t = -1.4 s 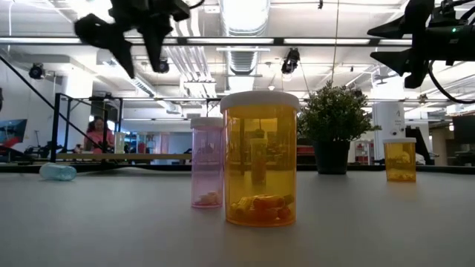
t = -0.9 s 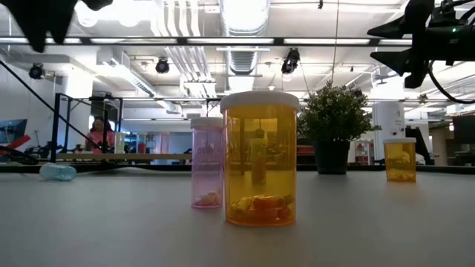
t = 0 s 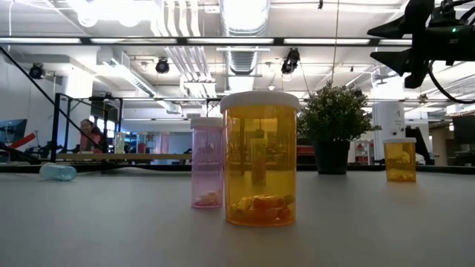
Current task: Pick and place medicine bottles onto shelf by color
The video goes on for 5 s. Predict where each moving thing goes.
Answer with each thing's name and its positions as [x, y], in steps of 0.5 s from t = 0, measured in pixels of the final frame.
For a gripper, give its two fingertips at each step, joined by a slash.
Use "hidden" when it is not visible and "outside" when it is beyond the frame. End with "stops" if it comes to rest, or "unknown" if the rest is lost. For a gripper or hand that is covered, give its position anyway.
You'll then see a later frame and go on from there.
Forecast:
small pink pill bottle: hidden hidden hidden hidden hidden hidden [57, 114] [112, 123] [154, 132] [156, 137] [158, 139]
robot's left gripper: outside outside outside outside outside outside [18, 95]/[26, 93] [126, 119]/[132, 118] [152, 126]/[158, 126] [150, 131]/[154, 131] [149, 133]/[154, 133]

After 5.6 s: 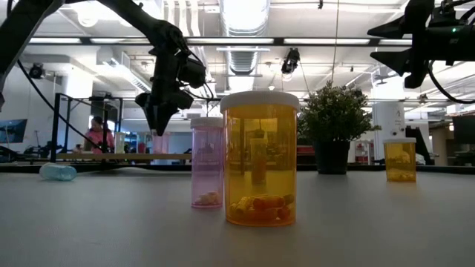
light blue pill bottle: [58, 172] [58, 172] [58, 172] [58, 172] [58, 172] [58, 172] [58, 172] [59, 172] [63, 173] [73, 171] [142, 149]
robot's left gripper: [153, 134]/[157, 135] [153, 135]/[158, 135] [155, 135]/[161, 136] [158, 129]/[166, 130] [144, 93]/[156, 91] [84, 83]/[106, 86] [55, 123]/[86, 128] [39, 165]/[72, 167] [50, 180]/[76, 179] [64, 177]/[76, 177] [152, 151]/[159, 149]

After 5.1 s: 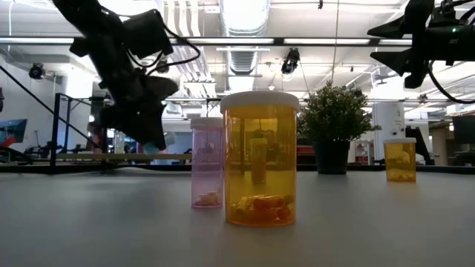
light blue pill bottle: [159, 143] [188, 108] [204, 79] [172, 85] [143, 108] [134, 126] [136, 136] [137, 139] stops
robot's left gripper: [156, 150]/[161, 148] [207, 105]/[210, 102] [204, 87]/[209, 86] [164, 92]/[171, 92] [135, 114]/[142, 115] [123, 132]/[131, 132] [127, 140]/[134, 140] [127, 145]/[135, 145] [126, 147]/[134, 147] [128, 151]/[135, 151] [129, 154]/[136, 154]

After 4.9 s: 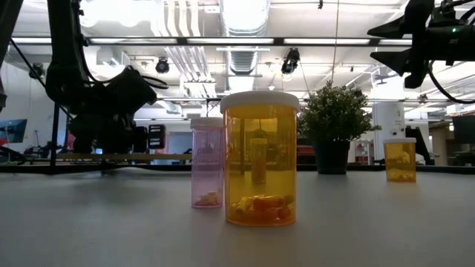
robot's left gripper: [129, 153]/[136, 153] [128, 154]/[136, 155] [128, 157]/[135, 157] [127, 158]/[138, 158] [125, 156]/[140, 157] [126, 156]/[142, 157] [123, 152]/[138, 152] [139, 150]/[152, 146] [171, 119]/[178, 106] [214, 62]/[221, 43] [253, 8]/outside

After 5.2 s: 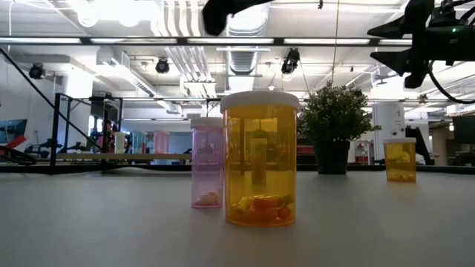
large orange pill bottle: [260, 158] [260, 158] [260, 158] [260, 158] [260, 158] [260, 158] [260, 158] [260, 157] [229, 166] [212, 173] [200, 180]
robot's left gripper: outside outside outside outside outside [279, 59]/[258, 24] [271, 88]/[254, 43] [272, 99]/[249, 68] [264, 123]/[239, 99] [272, 106]/[251, 74] [227, 88]/outside

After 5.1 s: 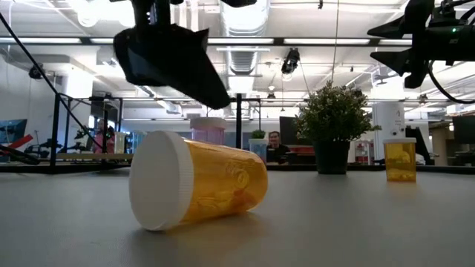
large orange pill bottle: [198, 181] [197, 181] [200, 181] [174, 172] [101, 152] [29, 132] [0, 127] [0, 143] [4, 156] [7, 159] [7, 159]
robot's left gripper: [220, 90]/outside [202, 143]/[239, 87] [189, 193]/[220, 176] [180, 192]/[198, 179] [110, 120]/[100, 95] outside outside outside outside [41, 138]/[35, 133] [35, 84]/[36, 68]

